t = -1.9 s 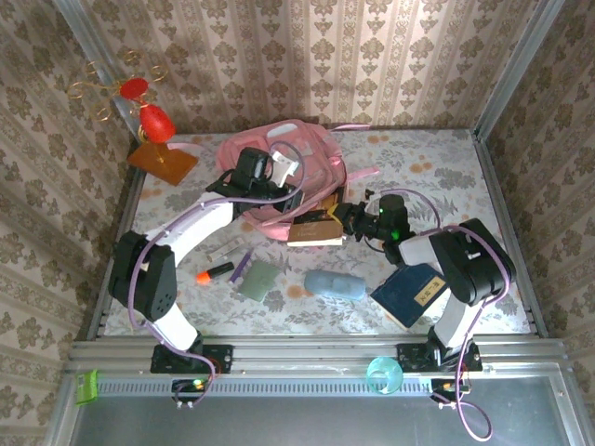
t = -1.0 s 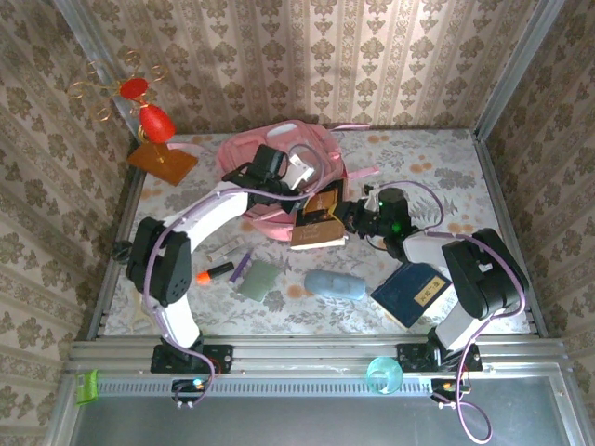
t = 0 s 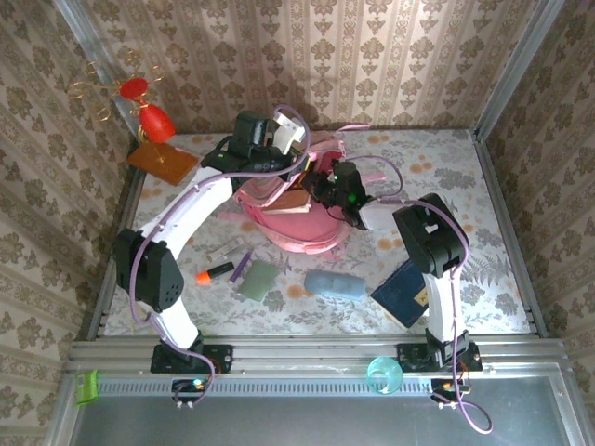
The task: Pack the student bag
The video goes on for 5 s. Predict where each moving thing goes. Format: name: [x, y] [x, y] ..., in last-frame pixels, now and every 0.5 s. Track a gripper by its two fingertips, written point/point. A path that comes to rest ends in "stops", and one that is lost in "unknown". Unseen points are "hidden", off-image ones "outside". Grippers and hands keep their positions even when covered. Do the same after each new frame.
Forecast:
pink backpack: [294, 190] [294, 190] [289, 179] [285, 175] stops
dark blue book: [410, 291] [410, 291] [410, 291] [410, 291] [397, 264] [390, 249] [386, 242] [384, 240] [383, 237] [383, 217] [371, 191]
robot's left gripper: [308, 158]/[309, 158] [304, 154]/[304, 154] [300, 157]/[304, 159] [311, 195]/[329, 205] [310, 204]/[328, 211] [347, 226]/[365, 232] [360, 233]/[377, 237] [361, 236]/[376, 239] [360, 236]/[376, 239] [344, 223]/[362, 225] [344, 189]/[356, 186]
robot's right gripper: [302, 181]/[304, 183] [305, 172]/[312, 178] [340, 187]/[355, 192] [388, 261]/[418, 271] [379, 253]/[404, 263] [390, 219]/[416, 231] [394, 237]/[416, 248] [391, 242]/[404, 251] [398, 241]/[400, 243] [402, 224]/[403, 224] [389, 196]/[389, 196]

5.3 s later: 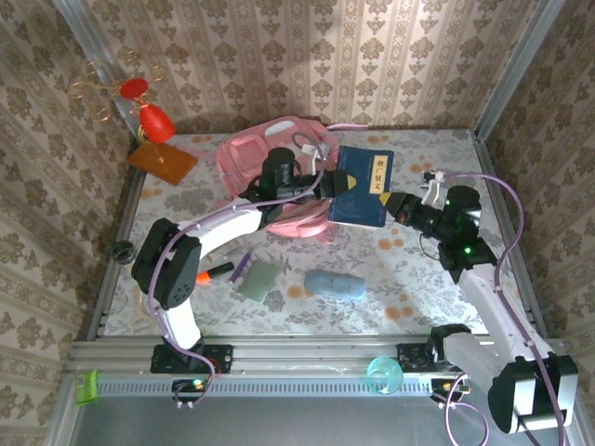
dark blue book: [361, 187] [356, 185] [349, 180] [372, 179] [380, 186] [379, 191] [366, 207] [333, 206] [300, 182] [291, 162] [293, 163]
robot's left gripper: [352, 182]/[355, 181] [347, 181]/[348, 180] [340, 175]/[341, 175] [309, 183]/[322, 184] [303, 205]/[318, 216] [308, 205]/[311, 208] [306, 195]/[307, 195] [298, 161]/[298, 161] [298, 158]/[299, 158] [299, 156]/[299, 156] [302, 154]/[302, 154]
robot's right gripper: [383, 196]/[383, 197] [368, 195]/[382, 201] [358, 192]/[361, 193] [382, 185]/[383, 186] [389, 197]/[389, 199] [389, 199]/[390, 200] [384, 210]/[385, 212] [340, 226]/[341, 227] [310, 185]/[311, 186] [297, 164]/[305, 174] [338, 195]/[356, 204]

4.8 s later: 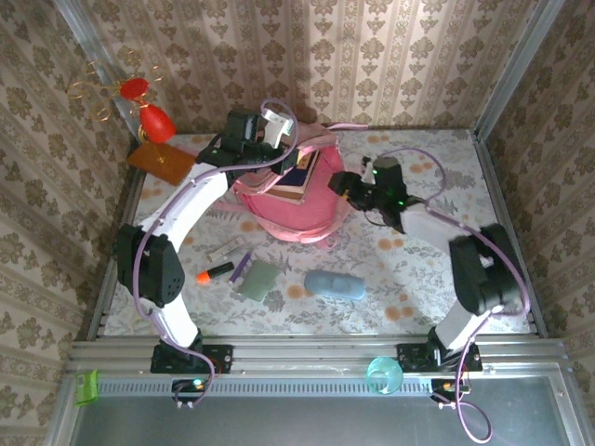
pink backpack: [290, 181] [297, 181] [304, 179] [311, 177] [310, 177] [310, 177] [310, 176] [311, 175] [319, 175] [324, 176] [324, 176]
robot's left gripper: [300, 153]/[300, 153] [311, 160]/[312, 160] [350, 179]/[350, 179] [361, 167]/[376, 171] [256, 212]/[276, 210] [253, 222]/[272, 215] [262, 215]/[274, 210] [272, 210]/[272, 210] [282, 206]/[283, 205] [286, 204]/[287, 203] [286, 202]/[286, 202]
robot's right gripper: [328, 183]/[339, 192] [336, 205]/[351, 211] [375, 182]/[380, 185] [409, 174]/[420, 184] [354, 210]/[370, 217] [355, 210]/[369, 216] [355, 210]/[369, 216] [358, 205]/[374, 211] [315, 240]/[330, 234] [296, 246]/[308, 240] [295, 229]/[305, 225]

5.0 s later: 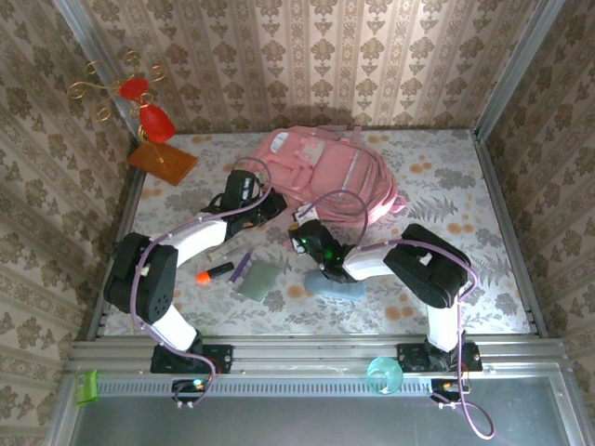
pink backpack: [324, 176] [324, 177] [321, 177] [315, 180] [309, 185] [309, 188] stops
robot's left gripper: [286, 202]/[286, 202] [285, 204]/[286, 204] [282, 205]/[283, 205] [273, 208]/[274, 207] [260, 209]/[261, 209] [248, 211]/[260, 208] [277, 204]/[294, 211] [326, 230]/[331, 243] [329, 232]/[329, 233] [317, 234]/[317, 234] [316, 230]/[317, 231]
robot's right gripper: [295, 229]/[304, 225] [303, 229]/[304, 229] [322, 238]/[322, 237] [337, 241]/[337, 241] [354, 243]/[354, 243] [349, 246]/[350, 245] [348, 247]/[348, 247] [347, 246]/[347, 246] [355, 243]/[356, 243] [354, 243]/[356, 242] [331, 252]/[341, 249]

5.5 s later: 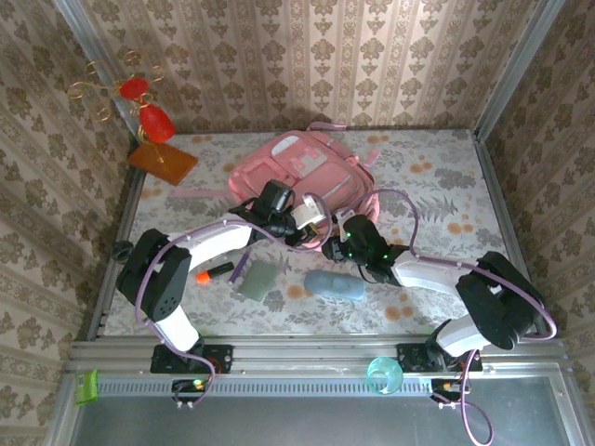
robot's left gripper: [317, 232]/[317, 232] [317, 232]/[317, 232] [317, 230]/[317, 231] [317, 231]/[317, 231] [317, 230]/[317, 230] [316, 230]/[316, 230] [308, 234]/[308, 235] [314, 228]/[320, 246] [337, 230]/[340, 240] [337, 237]/[337, 237] [317, 240]/[317, 240]
robot's right gripper: [325, 242]/[335, 239] [329, 238]/[330, 237] [333, 238]/[334, 238] [331, 241]/[334, 240] [332, 239]/[332, 239] [352, 235]/[352, 235] [370, 231]/[370, 231] [356, 241]/[356, 241] [353, 246]/[353, 246] [361, 239]/[362, 239] [376, 230]/[376, 230]

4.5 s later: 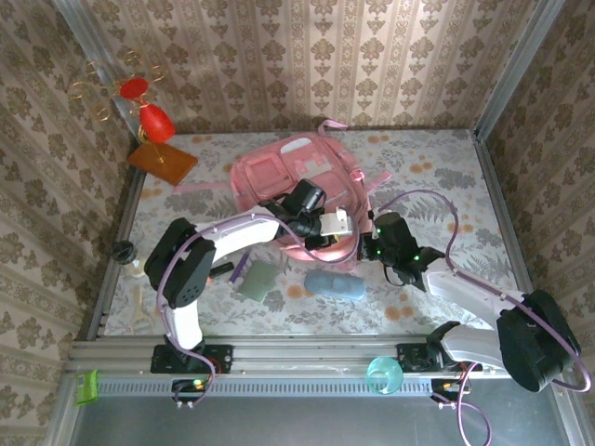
robot's left gripper: [337, 237]/[337, 237] [316, 240]/[316, 240] [311, 238]/[311, 239] [312, 237]/[312, 238] [311, 237]/[311, 238] [311, 237]/[311, 238] [308, 237]/[308, 237] [305, 221]/[309, 239] [330, 216]/[334, 236] [332, 229]/[332, 229] [320, 232]/[320, 233]
robot's right gripper: [362, 239]/[362, 239] [375, 230]/[375, 230] [342, 244]/[350, 242] [342, 242]/[354, 238] [336, 237]/[343, 234] [342, 236]/[342, 236] [365, 224]/[366, 224] [348, 234]/[349, 234] [342, 237]/[342, 237] [343, 238]/[344, 238] [354, 232]/[354, 232]

